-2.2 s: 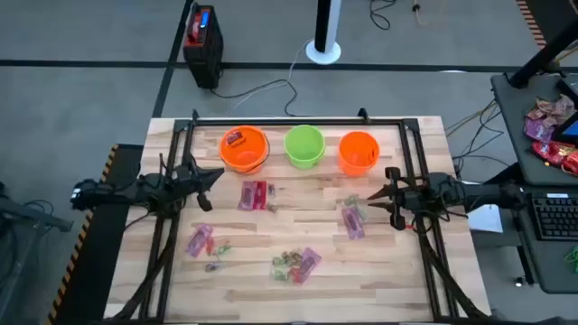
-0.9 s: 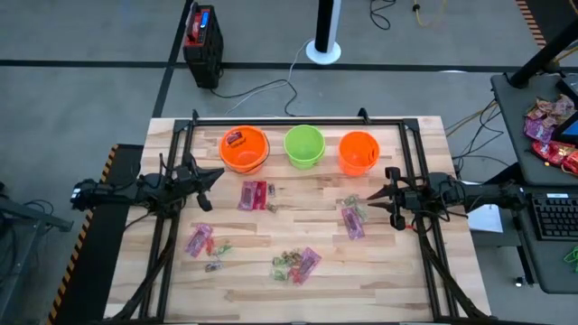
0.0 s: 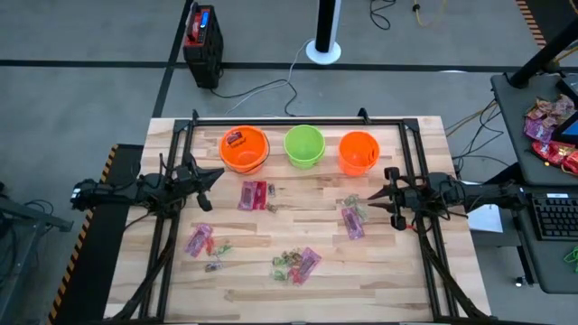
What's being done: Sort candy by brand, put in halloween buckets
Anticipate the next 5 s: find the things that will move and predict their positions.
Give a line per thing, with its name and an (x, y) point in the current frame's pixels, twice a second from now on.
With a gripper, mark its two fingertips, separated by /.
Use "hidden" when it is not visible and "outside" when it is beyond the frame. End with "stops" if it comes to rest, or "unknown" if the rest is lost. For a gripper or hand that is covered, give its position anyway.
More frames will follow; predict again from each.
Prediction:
pink candy packet: (352, 222) (352, 222) (352, 222) (352, 222) (352, 222) (352, 222) (346, 217) (329, 200) hidden (358, 160) (358, 160)
robot's left gripper: (224, 171)/(224, 171) (224, 171)/(224, 171) (222, 167)/(222, 167) (219, 163)/(219, 163) (227, 162)/(227, 162) (241, 176)/(241, 176) (242, 181)/(242, 181) (249, 186)/(249, 186) (252, 202)/(252, 202) (243, 217)/(250, 220) (241, 209)/(250, 212)
robot's right gripper: (365, 207)/(365, 203) (362, 197)/(361, 195) (364, 185)/(365, 184) (364, 190)/(367, 188) (361, 224)/(366, 221) (347, 230)/(354, 225) (347, 228)/(347, 228) (338, 168)/(339, 168) (360, 141)/(363, 140) (356, 144)/(364, 141) (354, 146)/(361, 142)

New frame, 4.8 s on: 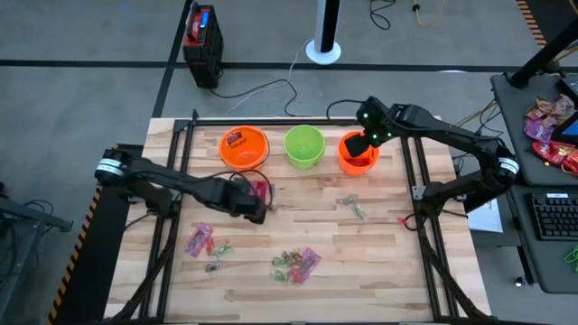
pink candy packet: (247, 195) hidden hidden hidden (274, 212) (282, 207) (290, 202) (335, 153) (351, 151) (353, 155) (354, 158)
robot's left gripper: (241, 208)/(250, 211) (243, 207)/(251, 211) (249, 211)/(250, 212) (249, 212)/(249, 212) (261, 209)/(261, 209) (273, 210)/(273, 210) (272, 216)/(272, 217) (238, 224)/(244, 231) (227, 238)/(233, 248) (224, 243)/(228, 254) (230, 250)/(231, 252)
robot's right gripper: (354, 146)/(362, 142) (352, 147)/(360, 143) (352, 148)/(360, 144) (351, 150)/(358, 145) (310, 187)/(309, 176) (288, 208)/(286, 197) (288, 203)/(288, 203) (341, 160)/(342, 160) (352, 147)/(356, 144) stops

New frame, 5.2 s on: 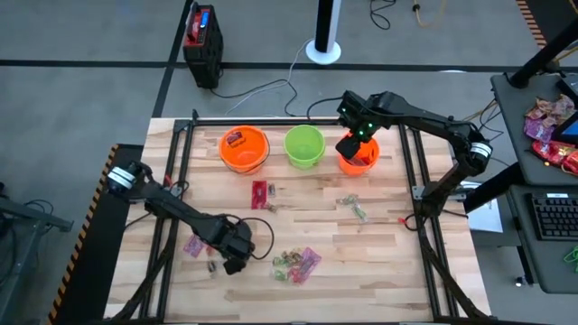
green wrapped candy: (359, 212) (359, 212) (359, 212) hidden hidden hidden hidden (315, 176) (306, 173) (304, 172) hidden
robot's left gripper: (232, 248)/(232, 249) (250, 205)/(250, 205) (244, 147)/(244, 147) (240, 145)/(246, 148) (249, 145)/(257, 151) (255, 150)/(262, 157) (265, 159)/(270, 166) (302, 184)/(303, 194) (306, 170)/(309, 179) (307, 169)/(307, 169) (290, 158)/(290, 158)
robot's right gripper: (348, 148)/(355, 141) (346, 151)/(352, 145) (341, 164)/(347, 158) (341, 171)/(347, 165) (357, 207)/(365, 201) (357, 214)/(364, 209) (356, 215)/(357, 214) (316, 179)/(316, 179) (306, 176)/(306, 176) (305, 179)/(305, 178) (308, 170)/(311, 163)

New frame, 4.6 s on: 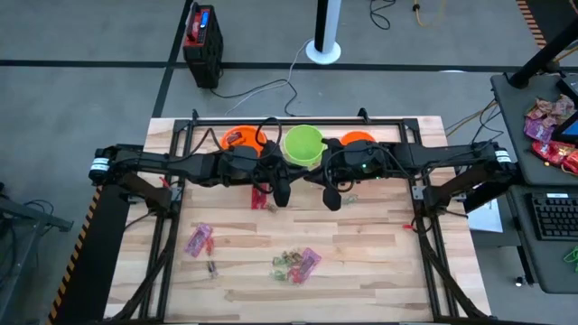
green wrapped candy: (304, 172) hidden hidden hidden (248, 157) stops
brown wrapped candy: (271, 208) (271, 208) (271, 208) (271, 208) (271, 208) (271, 208) (271, 207) (289, 185) (295, 166) (300, 151) (300, 151)
robot's left gripper: (307, 168)/(307, 169) (272, 153)/(272, 153) (239, 140)/(239, 141) (238, 141)/(243, 146) (239, 176)/(243, 182) (235, 194)/(239, 201) (233, 190)/(237, 197) (226, 204)/(231, 210) (243, 209)/(248, 213) (251, 205)/(262, 209) (255, 203)/(266, 208)
robot's right gripper: (305, 179)/(305, 178) (312, 171)/(315, 163) (312, 175)/(317, 167) (309, 187)/(314, 178) (279, 210)/(280, 199) (271, 215)/(273, 205) (273, 210)/(274, 207) (290, 183)/(290, 183) (309, 141)/(309, 141) (307, 144)/(312, 140) (307, 146)/(312, 140)

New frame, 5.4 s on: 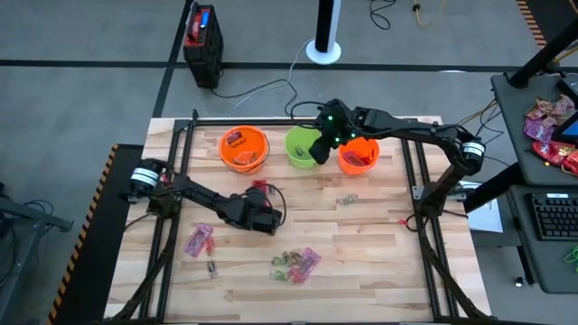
red candy packet: (259, 195) (265, 196) (271, 197) (279, 199) (287, 200) (307, 177) (339, 145) (346, 143) hidden (353, 158) (353, 158)
robot's left gripper: (258, 205)/(265, 208) (261, 219)/(261, 219) (267, 216)/(267, 216) (270, 211)/(270, 211) (281, 212)/(281, 212) (280, 206)/(282, 210) (271, 204)/(277, 211) (270, 202)/(276, 209) (266, 198)/(271, 205) (259, 192)/(264, 201) (263, 191)/(266, 200)
robot's right gripper: (310, 150)/(315, 144) (316, 156)/(320, 149) (306, 184)/(304, 174) (295, 192)/(293, 180) (292, 197)/(291, 192) (302, 182)/(302, 181) (354, 143)/(355, 143) (358, 148)/(363, 143) (354, 208)/(352, 199) (347, 210)/(346, 202) (337, 207)/(337, 207)

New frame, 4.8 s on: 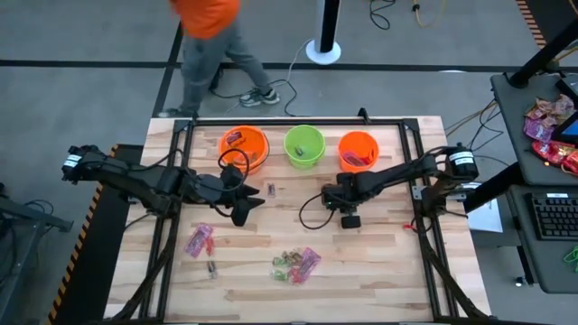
green wrapped candy: hidden (305, 203) (286, 193) (281, 184) (281, 170) hidden hidden (247, 158) hidden (247, 158) (247, 158)
robot's left gripper: (260, 192)/(264, 201) (272, 187)/(274, 197) (283, 189)/(284, 200) (287, 190)/(287, 190) (259, 154)/(259, 154) (242, 152)/(242, 152) (246, 150)/(246, 150) (243, 147)/(246, 150) (247, 153)/(253, 158) (218, 240)/(227, 244) (207, 247)/(216, 250)
robot's right gripper: (342, 207)/(342, 204) (307, 201)/(306, 201) (290, 191)/(290, 191) (284, 183)/(284, 182) (305, 141)/(306, 135) (322, 107)/(325, 101) (328, 98)/(332, 93) (328, 99)/(332, 94) (333, 117)/(337, 113) (331, 130)/(333, 125) (324, 138)/(326, 132)

